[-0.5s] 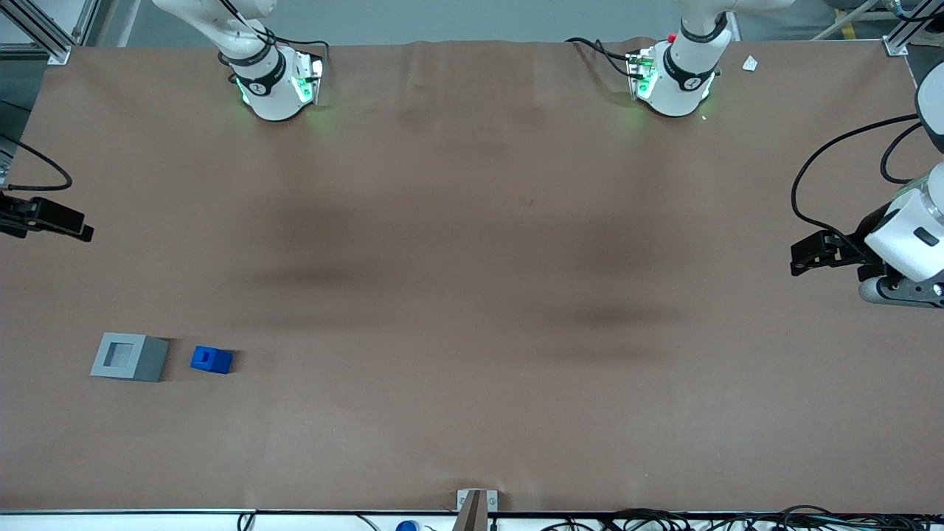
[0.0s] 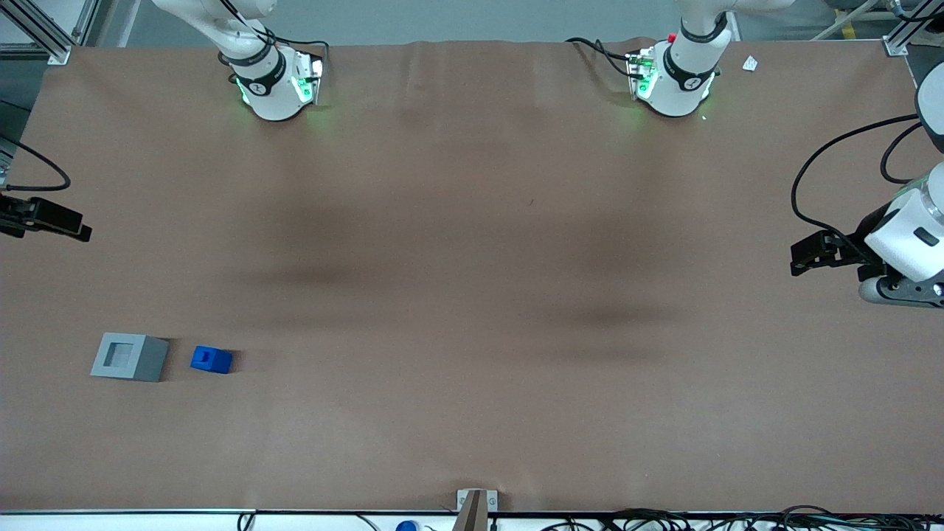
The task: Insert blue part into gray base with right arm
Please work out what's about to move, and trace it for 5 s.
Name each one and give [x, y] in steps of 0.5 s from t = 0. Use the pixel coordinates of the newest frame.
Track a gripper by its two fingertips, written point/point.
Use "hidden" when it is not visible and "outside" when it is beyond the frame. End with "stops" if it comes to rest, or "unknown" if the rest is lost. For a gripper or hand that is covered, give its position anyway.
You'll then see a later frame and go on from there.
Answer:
blue block part: [211, 360] [211, 360] [211, 360] [211, 360] [211, 360] [195, 358] [178, 356] [136, 350] [106, 349] stops
left gripper: [89, 237]/[83, 218] [128, 280]/[124, 265] [167, 322]/[165, 311] [196, 348]/[194, 339] [217, 362]/[215, 352] [201, 363]/[199, 352] [183, 363]/[181, 351] [137, 359]/[136, 349] [106, 356]/[103, 346] stops

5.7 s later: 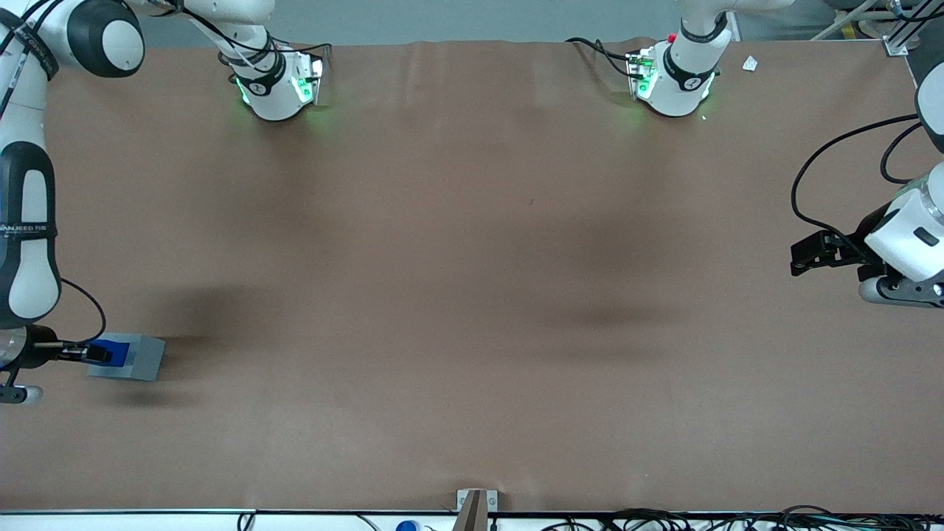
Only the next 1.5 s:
left gripper: [109, 360]/[106, 350] [92, 356]/[89, 344] [67, 283]/[59, 266] [124, 235]/[118, 215]

